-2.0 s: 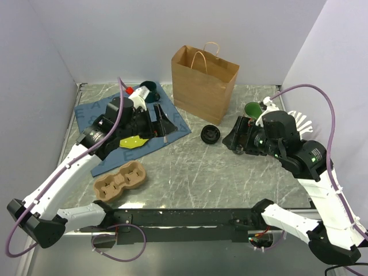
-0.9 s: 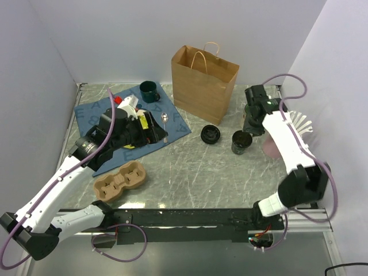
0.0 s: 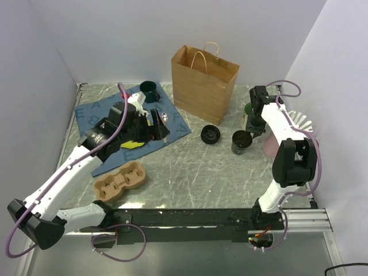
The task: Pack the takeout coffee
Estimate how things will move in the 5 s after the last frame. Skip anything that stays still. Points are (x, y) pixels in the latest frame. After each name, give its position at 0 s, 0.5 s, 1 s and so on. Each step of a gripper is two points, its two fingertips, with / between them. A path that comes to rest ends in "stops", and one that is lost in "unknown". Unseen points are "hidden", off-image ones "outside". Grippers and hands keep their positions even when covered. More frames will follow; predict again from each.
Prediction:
dark translucent cup: (241, 141) (241, 141) (241, 141) (241, 140) (240, 139) (240, 139) (240, 138) (239, 136) (235, 140) (232, 146) (225, 149)
dark translucent cup: (240, 143) (240, 143) (240, 143) (240, 142) (240, 141) (240, 141) (239, 140) (239, 138) (234, 142) (232, 148) (224, 152)
robot's left gripper: (150, 134)/(168, 132) (150, 133)/(169, 131) (150, 133)/(169, 131) (151, 133)/(169, 131) (151, 133)/(169, 131) (151, 133)/(169, 131) (151, 133)/(169, 131) (152, 134)/(170, 132) (156, 134)/(174, 132) (165, 133)/(182, 132) (176, 134)/(189, 133)
robot's right gripper: (250, 136)/(253, 137) (251, 136)/(253, 137) (251, 138)/(253, 138) (251, 139)/(252, 139) (251, 139)/(252, 139) (252, 137)/(252, 137) (252, 137)/(252, 137) (250, 135)/(250, 135) (244, 140)/(244, 140) (243, 146)/(243, 146) (236, 148)/(236, 148)

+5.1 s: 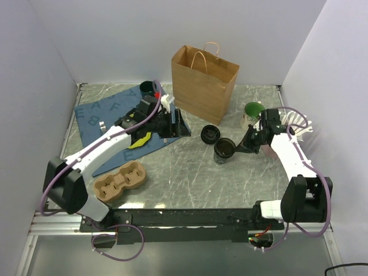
dark translucent cup: (224, 150) (228, 146) (238, 138) (237, 134) (216, 144) (198, 166) (197, 169) stops
dark translucent cup: (223, 152) (226, 151) (236, 145) (239, 143) (239, 143) hidden hidden (239, 143) stops
robot's left gripper: (178, 136)/(190, 134) (186, 142)/(197, 141) (182, 139)/(194, 138) (175, 128)/(190, 128) (164, 132)/(179, 131) (161, 139)/(177, 138) (160, 139)/(176, 138) (156, 138)/(172, 137) (152, 138)/(169, 138) stops
robot's right gripper: (236, 150)/(236, 150) (240, 146)/(240, 146) (251, 137)/(251, 137) (253, 133)/(253, 133) (222, 150)/(222, 150) (209, 166)/(209, 166) (211, 156)/(215, 157) (209, 138)/(215, 137) (204, 134)/(210, 133) (201, 134)/(207, 133) (202, 135)/(206, 134)

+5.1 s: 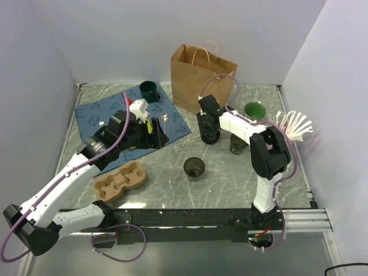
black cup lid: (210, 134) (212, 131) (213, 129) (211, 132) (211, 129) (210, 127) (203, 125) (196, 124) (192, 123) (192, 124) (191, 126)
robot's left gripper: (150, 138)/(168, 139) (149, 137)/(167, 138) (149, 136)/(167, 138) (152, 139)/(168, 141) (151, 139)/(168, 141) (154, 135)/(170, 139) (163, 130)/(176, 135) (167, 117)/(176, 117) (173, 118)/(175, 109) (180, 121)/(177, 110) (182, 124)/(179, 113)
robot's right gripper: (202, 135)/(206, 134) (204, 135)/(205, 135) (206, 130)/(206, 130) (204, 137)/(206, 137) (206, 134)/(207, 134) (201, 130)/(201, 130) (195, 135)/(195, 134) (190, 127)/(190, 127) (191, 122)/(191, 122) (191, 125)/(191, 125) (189, 127)/(189, 127)

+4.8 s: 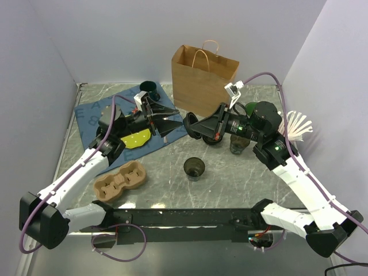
black cup lid: (192, 125) (191, 128) (190, 131) (188, 133) (192, 134) (201, 158) hidden hidden hidden hidden hidden
robot's left gripper: (181, 123)/(179, 111) (182, 124)/(181, 115) (182, 128)/(181, 122) (181, 125)/(181, 125) (187, 117)/(187, 117) (211, 151)/(211, 151) (202, 164)/(202, 164) (202, 166)/(202, 166) (203, 166)/(203, 166) (202, 166)/(202, 166) (200, 166)/(203, 167)
robot's right gripper: (190, 126)/(190, 126) (188, 129)/(188, 129) (187, 132)/(187, 132) (186, 136)/(187, 135) (202, 148)/(211, 144) (236, 149)/(253, 151) (248, 158)/(266, 160) stops

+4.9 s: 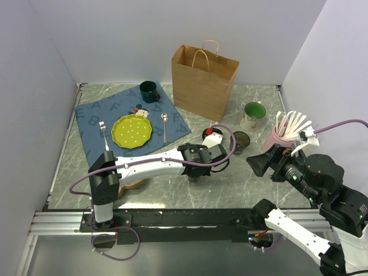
robot's left gripper: (201, 167)/(202, 167) (201, 159)/(211, 163) (172, 148)/(182, 147) (176, 159)/(185, 159) (179, 161)/(187, 161) (182, 162)/(191, 162) (184, 164)/(192, 165) (186, 164)/(193, 165) (188, 164)/(194, 164) stops
robot's right gripper: (247, 156)/(266, 159) (245, 156)/(263, 158) (210, 158)/(228, 159) (199, 156)/(213, 158) (195, 162)/(209, 163) (197, 166)/(209, 167) (198, 166)/(207, 167) (198, 167)/(204, 167) (196, 163)/(206, 165) (206, 157)/(212, 158) (206, 160)/(209, 161)

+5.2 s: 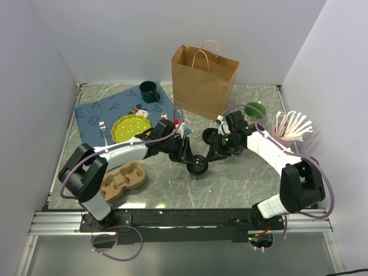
robot's right gripper: (206, 160)/(208, 160) (205, 160)/(207, 160) (207, 160)/(211, 161) (207, 168)/(210, 168) (207, 169)/(208, 170) (209, 164)/(212, 165) (209, 154)/(212, 154) (207, 157)/(209, 157) (207, 157)/(208, 158) (210, 153)/(214, 155) (209, 169)/(213, 172)

